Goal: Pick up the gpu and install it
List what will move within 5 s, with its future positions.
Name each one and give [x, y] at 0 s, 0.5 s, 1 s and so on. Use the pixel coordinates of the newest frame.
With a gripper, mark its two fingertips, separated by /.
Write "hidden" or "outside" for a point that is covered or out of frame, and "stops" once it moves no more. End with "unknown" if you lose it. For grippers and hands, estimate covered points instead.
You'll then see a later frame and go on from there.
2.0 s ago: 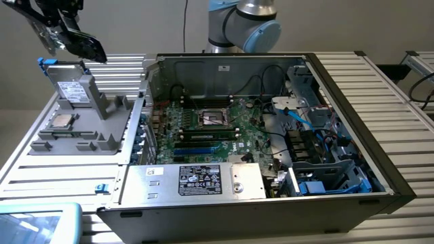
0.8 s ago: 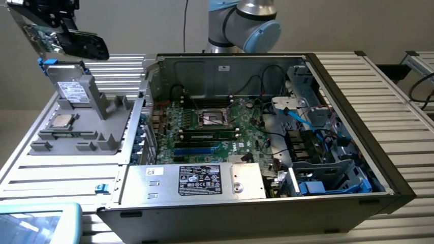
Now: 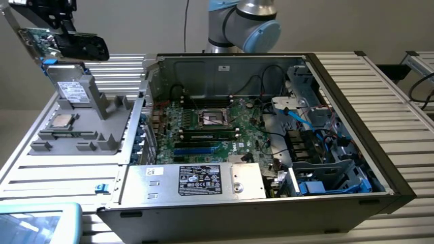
graphics card: [66, 45] [67, 46] [68, 47] [69, 47] [70, 47] [78, 47] [90, 46] [102, 46] [113, 44] [124, 42] [135, 39]
gripper: [72, 38]/[67, 43] [72, 40]/[67, 44] [74, 41]/[70, 45] [76, 41]/[72, 46] [76, 41]/[72, 46] [84, 41]/[79, 45] [96, 41]/[92, 45] [107, 40]/[104, 44] [119, 39]/[116, 44] [130, 35]/[127, 40] [141, 32]/[138, 37]

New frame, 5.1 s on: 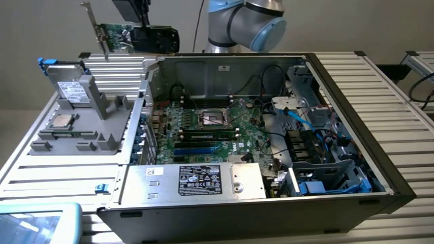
graphics card: [137, 39] [146, 39] [154, 39] [163, 40] [171, 40] [179, 42] [186, 45] [190, 50] [192, 55] stops
gripper: [143, 32]/[141, 37] [154, 33]/[152, 37] [162, 33]/[160, 37] [167, 33]/[166, 37] [176, 33]/[175, 38] [187, 35]/[186, 39] [192, 38]/[192, 43] [196, 44]/[195, 49] [198, 48]/[197, 53] stops

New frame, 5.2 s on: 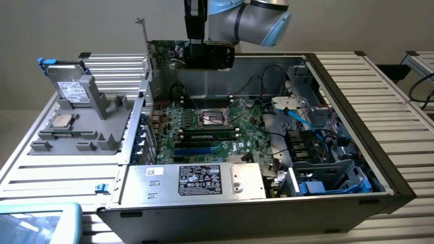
graphics card: [192, 55] [192, 59] [193, 64] [193, 70] [194, 77] [194, 84] [195, 91] [195, 96] [196, 100] [196, 111] [196, 120]
gripper: [198, 48]/[197, 53] [198, 49]/[197, 54] [198, 55]/[198, 60] [199, 64]/[198, 70] [200, 73]/[200, 79] [201, 79]/[201, 85] [201, 84]/[201, 90] [201, 88]/[201, 94] [201, 92]/[202, 98] [202, 106]/[203, 112] [202, 113]/[203, 120]

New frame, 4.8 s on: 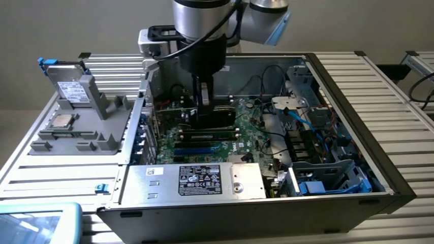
graphics card: [196, 119] [196, 123] [196, 127] [195, 131] [190, 133] [189, 135] [192, 136] stops
gripper: [202, 112]/[203, 118] [202, 116]/[203, 122] [202, 120]/[203, 126] [202, 123]/[203, 129] [198, 126]/[199, 132] [194, 128]/[195, 134] [200, 129]/[201, 135] stops

